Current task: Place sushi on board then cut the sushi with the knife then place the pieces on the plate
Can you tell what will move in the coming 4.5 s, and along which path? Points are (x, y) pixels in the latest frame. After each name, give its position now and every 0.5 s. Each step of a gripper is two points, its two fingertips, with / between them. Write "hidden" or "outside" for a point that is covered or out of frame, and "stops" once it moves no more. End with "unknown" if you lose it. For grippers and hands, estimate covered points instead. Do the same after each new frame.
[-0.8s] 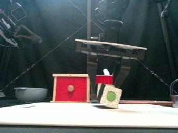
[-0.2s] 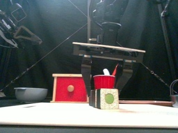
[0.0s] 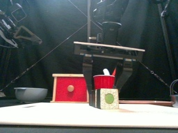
robot's left gripper: (38, 40)/(38, 40) (38, 40)/(38, 40) (39, 41)/(39, 41) (41, 43)/(41, 43) (41, 44)/(41, 44) (42, 44)/(41, 44) (41, 45)/(41, 45) (40, 46)/(40, 46) (40, 46)/(40, 46) (39, 47)/(39, 47)
robot's right gripper: (92, 82)/(116, 84) (103, 50)/(120, 56) (113, 37)/(122, 46) (120, 40)/(127, 47) (119, 48)/(124, 55) (114, 55)/(119, 62) (110, 60)/(116, 67) (112, 63)/(118, 71) (112, 63)/(118, 72) (112, 65)/(117, 72)

